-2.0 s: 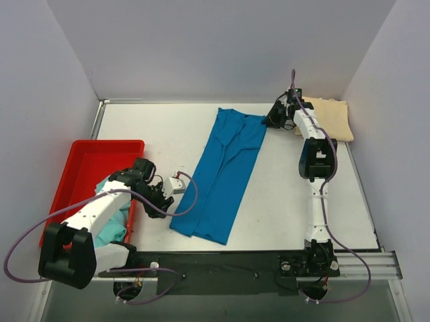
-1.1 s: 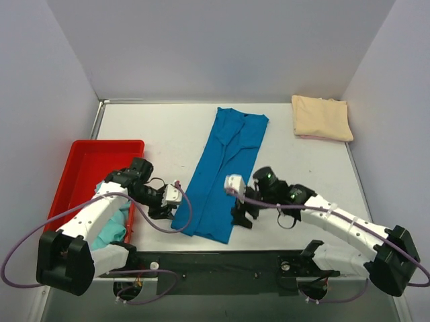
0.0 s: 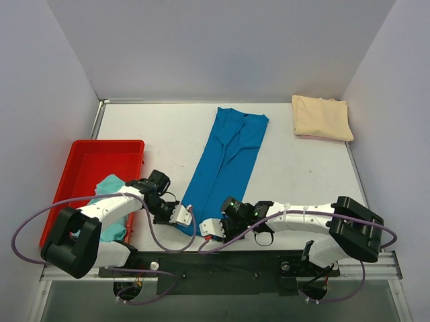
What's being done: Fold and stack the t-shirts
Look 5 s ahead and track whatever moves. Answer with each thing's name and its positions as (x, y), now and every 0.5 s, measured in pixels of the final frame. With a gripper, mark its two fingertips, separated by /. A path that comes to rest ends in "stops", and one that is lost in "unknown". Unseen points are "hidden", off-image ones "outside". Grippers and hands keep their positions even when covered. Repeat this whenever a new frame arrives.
blue t-shirt: (222, 174) (228, 171) (231, 167) (232, 162) (232, 162) (232, 162) (233, 160) (234, 159) (234, 159) (235, 157) (228, 167)
robot's left gripper: (177, 222)/(175, 226) (183, 215)/(183, 215) (205, 170)/(205, 170) (211, 153)/(211, 153) (208, 147)/(212, 157) (203, 153)/(204, 155) (200, 178)/(200, 179) (199, 175)/(199, 189) (203, 178)/(200, 193) (201, 187)/(201, 187) (184, 214)/(184, 214)
robot's right gripper: (225, 238)/(224, 236) (229, 236)/(229, 234) (246, 191)/(247, 190) (250, 171)/(250, 170) (255, 168)/(262, 166) (252, 159)/(254, 159) (255, 166)/(256, 167) (243, 182)/(250, 172) (246, 210)/(247, 196) (245, 202)/(245, 200) (240, 228)/(239, 226)

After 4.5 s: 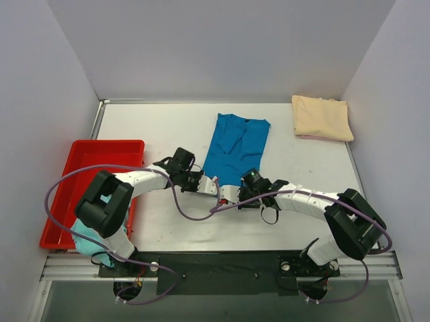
blue t-shirt: (235, 157) (228, 167) (220, 177) (217, 180) (222, 168) (224, 162) (224, 162) (224, 162) (224, 163) (221, 161) (221, 160)
robot's left gripper: (201, 187)/(201, 187) (184, 213)/(184, 213) (182, 200)/(182, 200) (197, 156)/(197, 156) (205, 143)/(205, 143) (205, 136)/(209, 140) (206, 129)/(210, 135) (207, 139)/(211, 143) (209, 140)/(209, 140) (203, 135)/(206, 139) (199, 134)/(203, 138)
robot's right gripper: (245, 202)/(245, 200) (240, 227)/(239, 225) (241, 206)/(242, 204) (247, 172)/(248, 171) (251, 159)/(252, 158) (256, 142)/(261, 142) (254, 144)/(262, 145) (250, 150)/(255, 152) (251, 151)/(252, 151) (243, 141)/(244, 141) (241, 141)/(242, 141)

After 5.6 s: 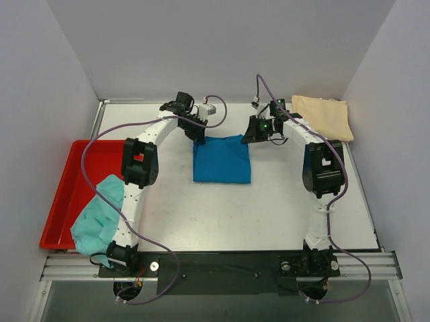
blue t-shirt: (221, 160) (222, 162) (222, 162) (222, 162) (221, 162) (215, 153) (212, 152) (210, 152) (212, 151) (251, 139) (283, 123)
robot's left gripper: (204, 143)/(204, 143) (204, 137)/(205, 138) (201, 139)/(204, 141) (201, 142)/(202, 142) (200, 144)/(200, 144) (188, 138)/(188, 138) (186, 142)/(186, 142) (185, 141)/(185, 141) (176, 135)/(188, 141) (165, 121)/(179, 130) (163, 132)/(176, 142)
robot's right gripper: (241, 142)/(242, 142) (241, 142)/(242, 142) (241, 143)/(242, 143) (241, 143)/(242, 143) (241, 143)/(242, 143) (233, 128)/(234, 128) (235, 135)/(244, 139) (223, 141)/(230, 146) (226, 146)/(227, 147) (272, 131)/(273, 132) (292, 109)/(294, 109)

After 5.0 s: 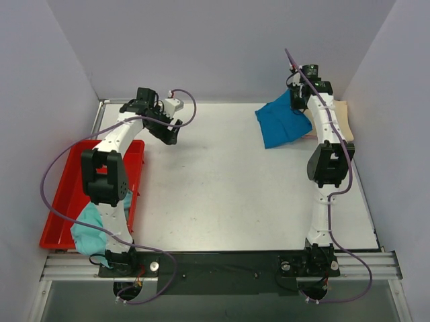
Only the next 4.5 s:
blue t-shirt: (283, 123) (300, 115) (310, 107) (320, 106) (323, 110) (323, 113) stops
robot's left gripper: (163, 132)/(176, 142) (163, 131)/(176, 142) (162, 131)/(175, 142) (161, 133)/(174, 144) (160, 130)/(173, 142) (151, 140)/(165, 152) (135, 169)/(155, 177) (132, 175)/(152, 180) stops
robot's right gripper: (293, 109)/(294, 108) (310, 97)/(311, 97) (320, 88)/(321, 87) (334, 86)/(335, 85) (337, 93)/(358, 81) (302, 89)/(326, 78) (267, 154)/(290, 149) (284, 178)/(309, 180) stops

